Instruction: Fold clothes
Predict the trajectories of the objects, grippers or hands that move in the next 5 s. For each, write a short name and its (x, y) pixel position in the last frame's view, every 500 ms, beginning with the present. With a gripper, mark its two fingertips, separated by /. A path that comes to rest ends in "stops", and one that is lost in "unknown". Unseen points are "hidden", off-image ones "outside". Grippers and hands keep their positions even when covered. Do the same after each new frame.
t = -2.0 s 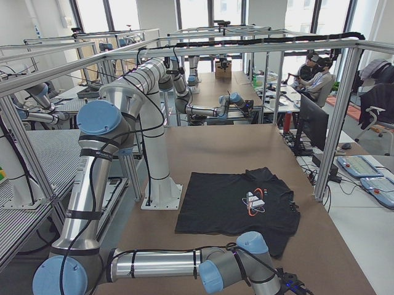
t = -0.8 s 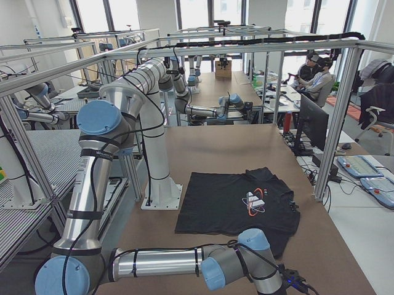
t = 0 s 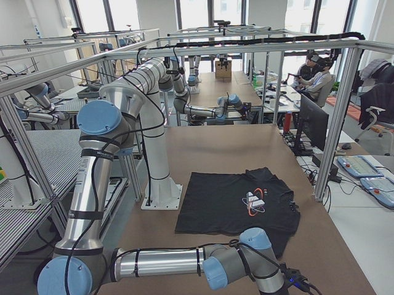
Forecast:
left gripper: (249, 127)/(247, 125) (252, 126)/(249, 125) (254, 127)/(252, 126) (258, 133)/(256, 133) (263, 139)/(260, 140) (265, 142)/(263, 143) stops
right gripper: outside outside outside outside (277, 264)/(273, 266) (276, 261)/(271, 263) (273, 260)/(270, 262) (271, 259)/(269, 260) (270, 253)/(268, 254) (269, 246)/(267, 247) (268, 234)/(267, 235)

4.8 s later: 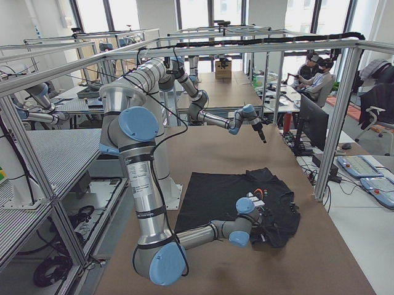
left gripper: (267, 143)/(264, 143) (267, 143)/(264, 143) (267, 143)/(264, 143) (267, 143)/(264, 144) (267, 144)/(264, 144) (266, 146)/(263, 147) (264, 151)/(261, 152) (262, 158)/(259, 159) (260, 166)/(258, 168) (258, 169)/(256, 171) (257, 170)/(255, 171)
right gripper: (268, 243)/(267, 244) (268, 225)/(267, 225) (267, 219)/(266, 219) (266, 215)/(265, 216) (268, 215)/(265, 217) (268, 216)/(264, 217) (266, 215)/(262, 217) (265, 215)/(261, 217) stops

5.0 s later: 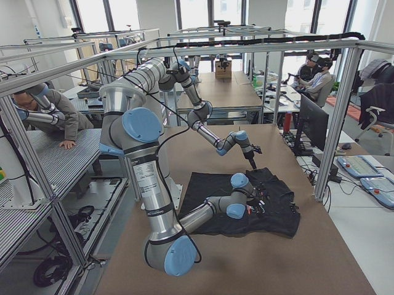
left gripper: (257, 170)/(255, 171) (256, 170)/(255, 171) (255, 170)/(254, 171) (255, 169)/(254, 170) (255, 168)/(254, 168) (257, 164)/(256, 165) (257, 170)/(256, 170) (258, 175)/(256, 176) (259, 181)/(257, 181) (261, 184)/(259, 185) (265, 180)/(263, 181)

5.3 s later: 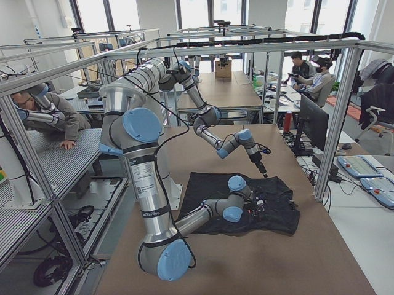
left gripper: (268, 176)/(265, 178) (253, 166)/(248, 166) (242, 159)/(236, 158) (238, 158)/(232, 157) (235, 156)/(229, 156) (232, 156)/(226, 156) (232, 156)/(226, 156) (233, 156)/(226, 156) (232, 157)/(226, 156) stops
right gripper: (258, 216)/(254, 218) (248, 218)/(243, 220) (236, 220)/(231, 222) (221, 223)/(216, 225) (206, 226)/(201, 228) (193, 229)/(189, 230) (189, 229)/(184, 231) (184, 230)/(180, 232) (181, 230)/(177, 232) stops

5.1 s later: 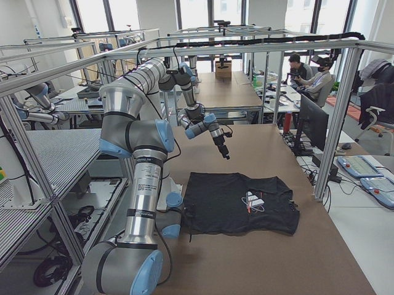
left gripper: (230, 159)/(224, 158) (221, 164)/(217, 163) (214, 167)/(210, 167) (206, 170)/(203, 169) (199, 172)/(197, 171) (197, 172)/(194, 171) (195, 172)/(192, 172) (194, 172)/(192, 172) (193, 173)/(192, 172) (193, 171)/(192, 171) (194, 161)/(193, 161)
right gripper: (180, 230)/(179, 231) (180, 230)/(179, 231) (180, 230)/(179, 231) (180, 230)/(179, 231) (180, 230)/(179, 231) (180, 230)/(179, 231) (180, 230)/(179, 231) (180, 230)/(179, 231) (180, 230)/(179, 231) (180, 227)/(178, 228) (180, 212)/(178, 213)

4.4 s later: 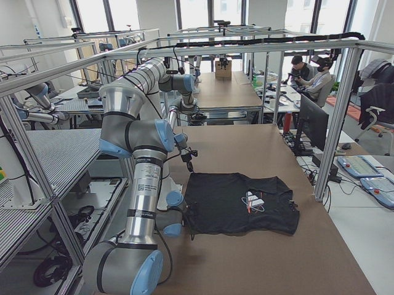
black printed T-shirt: (238, 205) (236, 202) (235, 199) (234, 197) (233, 198) (232, 199) (233, 200) (238, 200) (242, 200) stops
left gripper: (193, 173)/(191, 173) (194, 163)/(193, 163) (195, 154)/(194, 154) (196, 146)/(195, 146) (199, 147)/(198, 147) (201, 147)/(200, 147) (206, 147)/(205, 147) (216, 146)/(214, 147) (227, 148)/(226, 149) (233, 151)/(232, 151) (239, 153)/(238, 154)
right gripper: (180, 230)/(179, 231) (180, 215)/(178, 216) (180, 201)/(178, 201) (180, 188)/(179, 189) (185, 188)/(184, 189) (190, 189)/(189, 189) (199, 187)/(197, 188) (214, 185)/(213, 186) (225, 190)/(223, 191) (232, 191)/(231, 192) (239, 193)/(237, 193)

